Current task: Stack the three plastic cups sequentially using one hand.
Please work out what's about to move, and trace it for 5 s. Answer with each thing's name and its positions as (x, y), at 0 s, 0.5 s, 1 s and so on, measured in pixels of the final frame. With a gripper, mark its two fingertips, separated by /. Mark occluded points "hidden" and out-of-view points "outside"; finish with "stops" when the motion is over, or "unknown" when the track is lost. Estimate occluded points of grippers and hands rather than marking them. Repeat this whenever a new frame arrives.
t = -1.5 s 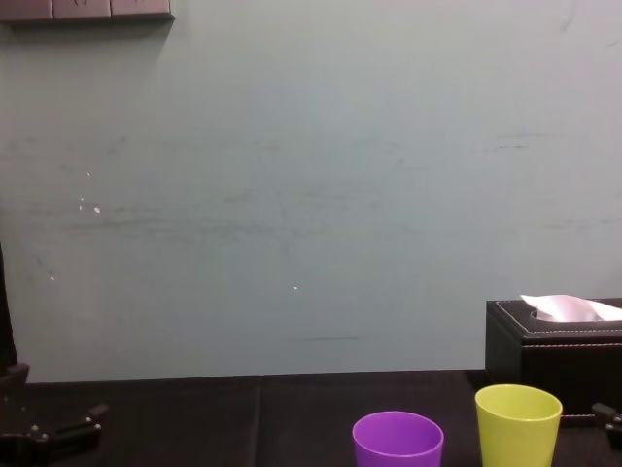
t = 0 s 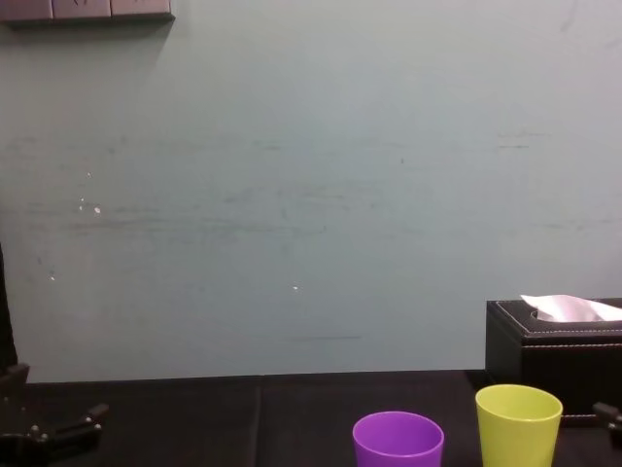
right gripper: (597, 410)/(620, 375) outside outside outside outside outside outside outside outside outside (454, 320)/(521, 300)

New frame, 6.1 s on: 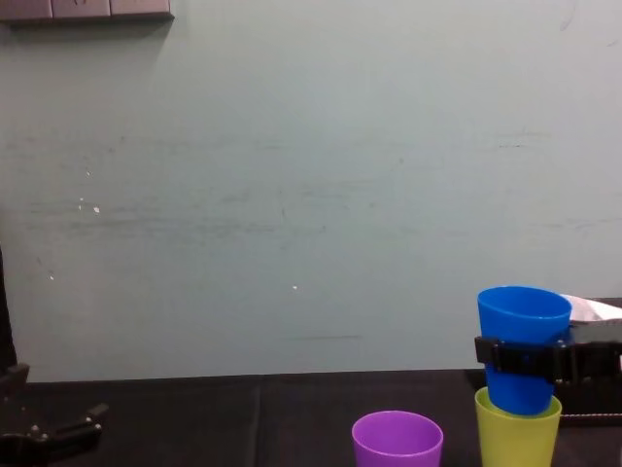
blue plastic cup: (523, 349) (520, 367) (517, 394) (516, 411) (516, 425) (516, 430) stops
right gripper: (478, 349)/(537, 331) (476, 367)/(535, 347) (472, 371)/(539, 349) (473, 365)/(541, 342) (476, 356)/(543, 334) (485, 349)/(550, 328) (518, 404)/(585, 381) (526, 460)/(597, 446) (483, 465)/(543, 465) (443, 465)/(487, 465) (409, 465)/(452, 465)

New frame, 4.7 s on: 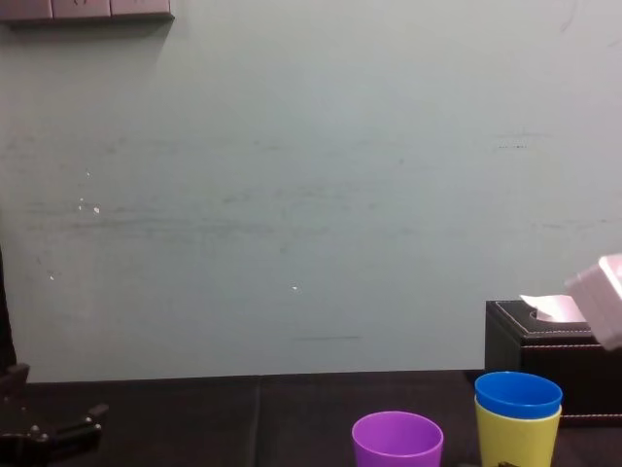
purple plastic cup: (398, 465) (398, 465) (398, 465) (397, 465) (397, 465) (398, 464) (404, 452) (428, 394) (483, 319) (529, 312) (530, 337)
right gripper: (428, 465)/(465, 465) (397, 465)/(444, 465) (384, 465)/(441, 461) (373, 465)/(437, 456) (368, 465)/(431, 453) (369, 465)/(428, 453) (368, 457)/(432, 442) (390, 400)/(456, 378) (445, 319)/(508, 298) (493, 310)/(551, 292) (494, 336)/(551, 317)

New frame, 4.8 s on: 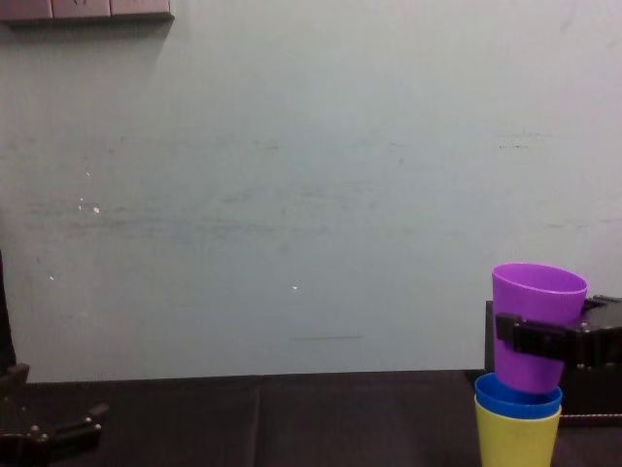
purple plastic cup: (535, 327) (524, 348) (517, 354) (517, 393) (517, 416) stops
right gripper: (499, 326)/(556, 307) (488, 348)/(544, 328) (481, 355)/(538, 336) (478, 356)/(544, 332) (503, 346)/(574, 322) (560, 331)/(620, 310) (588, 347)/(620, 325) (594, 349)/(620, 327) stops

